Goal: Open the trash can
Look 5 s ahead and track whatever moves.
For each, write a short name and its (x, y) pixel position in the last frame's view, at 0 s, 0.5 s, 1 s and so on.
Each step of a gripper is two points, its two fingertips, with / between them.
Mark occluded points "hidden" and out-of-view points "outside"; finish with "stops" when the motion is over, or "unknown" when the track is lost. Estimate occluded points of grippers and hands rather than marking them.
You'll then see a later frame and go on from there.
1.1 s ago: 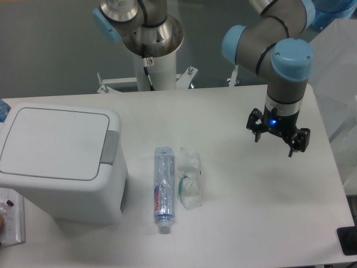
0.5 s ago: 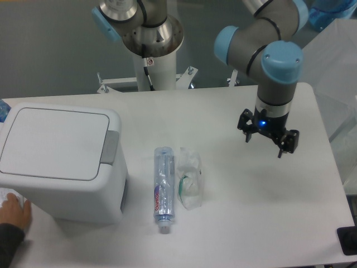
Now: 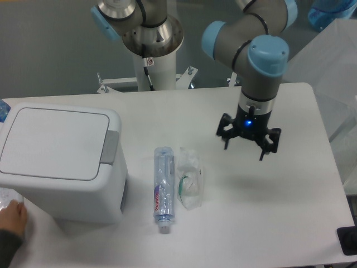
gripper: (259, 156)/(226, 146) (212, 178)/(177, 164) (183, 162)/(147, 145) (150, 160)/(114, 140) (146, 168)/(111, 148) (149, 172)/(114, 152) (149, 173)/(114, 153) (150, 173)/(115, 154) (188, 171)/(153, 155) (248, 164)/(212, 154) (283, 154)/(251, 143)

